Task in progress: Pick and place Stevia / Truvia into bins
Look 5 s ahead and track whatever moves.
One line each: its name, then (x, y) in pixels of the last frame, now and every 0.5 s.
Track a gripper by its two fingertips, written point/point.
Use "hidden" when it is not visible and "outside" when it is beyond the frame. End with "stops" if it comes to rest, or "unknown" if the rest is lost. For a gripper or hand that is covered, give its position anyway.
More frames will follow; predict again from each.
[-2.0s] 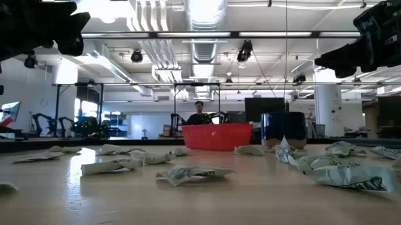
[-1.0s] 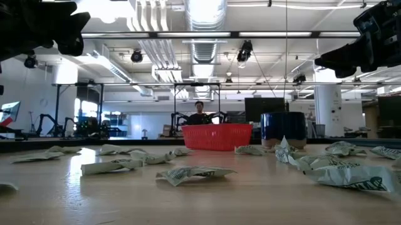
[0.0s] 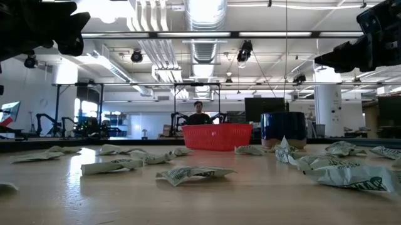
robot's left gripper: (93, 22)/(83, 15) (93, 22)/(83, 15) (96, 16)/(88, 9) outside outside (108, 5)/outside outside (152, 16)/(150, 5) (140, 72)/(138, 67) (141, 121)/(136, 122) (134, 144)/(128, 148)
robot's right gripper: (320, 60)/(315, 62) (319, 48)/(314, 56) (315, 32)/(312, 43) (316, 19)/(312, 30) (323, 0)/(317, 12) outside outside outside outside/(290, 4) (290, 2)/(288, 11) (290, 5)/(288, 15)

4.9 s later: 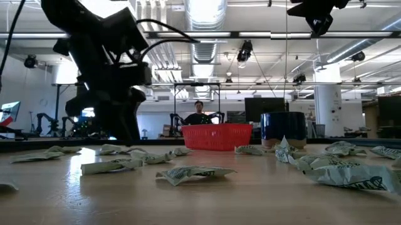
green-printed sweetener packet: (130, 151) (130, 150) (130, 150) (194, 95) (207, 115) hidden hidden hidden hidden hidden hidden
robot's left gripper: (136, 140)/(130, 143) (135, 146)/(129, 151) (133, 147)/(133, 147) (195, 93)/(195, 93) (210, 111)/(210, 111) (199, 96)/(202, 98) (180, 67)/(183, 65) (181, 64)/(182, 62) stops
robot's right gripper: (290, 4)/(288, 13) (290, 8)/(287, 17) (290, 7)/(287, 17) (288, 10)/(286, 20) (285, 14)/(284, 24) (299, 38)/(296, 46) (333, 97)/(333, 100) (341, 124)/(343, 126) (349, 140)/(351, 140) (342, 142)/(348, 143) (350, 154)/(354, 153)

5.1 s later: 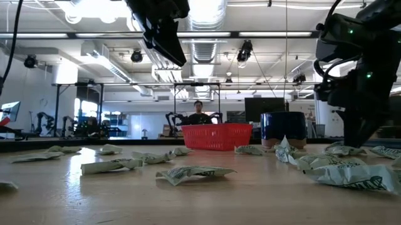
green-printed sweetener packet: (340, 147) (310, 112) (280, 78) (241, 81) (220, 97) hidden hidden hidden hidden hidden hidden
green-printed sweetener packet: (110, 149) (110, 149) (110, 149) (110, 149) (110, 149) (110, 149) (110, 149) (110, 149) (110, 150) (116, 145) (144, 123)
robot's left gripper: (181, 64)/(183, 62) (180, 64)/(182, 62) (179, 65)/(181, 63) (175, 67)/(176, 64) (155, 61)/(157, 57) (134, 77)/(135, 74) (107, 117)/(104, 116) (103, 140)/(101, 141) (107, 143)/(106, 144) (109, 150)/(109, 150) (157, 109)/(157, 109)
robot's right gripper: (349, 154)/(353, 153) (329, 134)/(329, 134) (282, 83)/(282, 83) (239, 86)/(239, 86) (226, 110)/(227, 110) (215, 87)/(218, 90) (238, 39)/(236, 47) outside/(267, 1) outside/(283, 9) (284, 2)/(280, 13) (283, 5)/(280, 13)

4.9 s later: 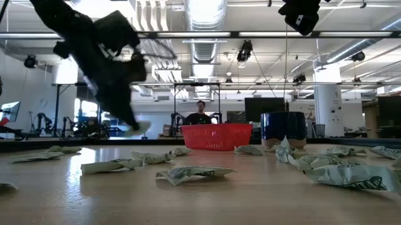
green-printed sweetener packet: (137, 129) (171, 101) (200, 96) hidden hidden hidden hidden hidden hidden hidden hidden
green-printed sweetener packet: (345, 151) (345, 151) (345, 151) (345, 151) (345, 151) (345, 151) (345, 151) (347, 151) (325, 138) (264, 79) (233, 61)
green-printed sweetener packet: (342, 151) (342, 151) (342, 151) (342, 151) (342, 151) (342, 151) (342, 151) (337, 151) (333, 151) stops
robot's left gripper: (139, 125)/(139, 125) (180, 82)/(180, 82) (202, 100)/(202, 100) (206, 103)/(209, 102) (199, 89)/(203, 86) (183, 59)/(187, 54) (182, 57)/(185, 52) (181, 59)/(184, 53) (181, 59)/(184, 54) (180, 62)/(183, 56) (174, 67)/(176, 59)
robot's right gripper: (284, 3)/(281, 13) (282, 11)/(280, 18) (282, 14)/(280, 20) (288, 24)/(287, 30) (347, 87)/(345, 92) (345, 119)/(357, 125) (334, 140)/(349, 146) (341, 155)/(353, 156) (329, 144)/(329, 145) (255, 75)/(255, 75) (229, 58)/(229, 58)

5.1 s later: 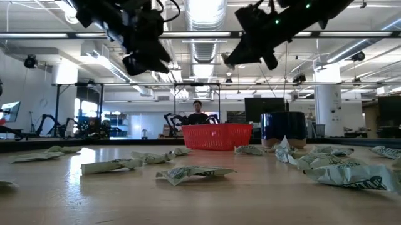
green-printed sweetener packet: (64, 150) (64, 150) (64, 150) (64, 150) (64, 150) (64, 150) (66, 149) (81, 143) (122, 124) (179, 96) hidden
robot's left gripper: (166, 72)/(168, 63) (114, 84)/(112, 74) (61, 93)/(57, 86) (51, 110)/(58, 110) (53, 140)/(61, 141) (57, 143)/(65, 146) (55, 153)/(62, 156) (65, 152)/(65, 152) (152, 96)/(152, 96) (182, 93)/(182, 93) (217, 105)/(217, 105)
robot's right gripper: (226, 64)/(226, 64) (212, 100)/(213, 101) (208, 84)/(212, 86) (224, 52)/(227, 57) (235, 23)/(237, 30) (239, 24)/(241, 32) (240, 24)/(242, 32) (241, 23)/(242, 30) (250, 19)/(249, 26) (324, 53)/(322, 58) (378, 75)/(377, 78)

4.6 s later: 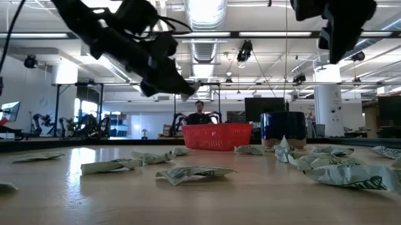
green-printed sweetener packet: (332, 151) (332, 151) (332, 151) (332, 151) (332, 151) (331, 151) (327, 151) (298, 130) (248, 89) (227, 77) hidden
robot's left gripper: (192, 93)/(192, 93) (214, 113)/(214, 113) (209, 112)/(213, 110) (189, 60)/(192, 55) (171, 23)/(173, 13) (163, 1)/outside (165, 4)/outside (167, 11)/outside (149, 57)/(150, 50) (126, 98)/(127, 92) (127, 85)/(128, 75)
robot's right gripper: (335, 59)/(334, 64) (386, 78)/(385, 82) (364, 81)/(364, 83) (356, 114)/(361, 120) (331, 121)/(338, 126) (341, 154)/(348, 155) (342, 157)/(348, 157) (318, 145)/(318, 145) (253, 92)/(253, 92) (233, 83)/(233, 83) (226, 99)/(226, 99)

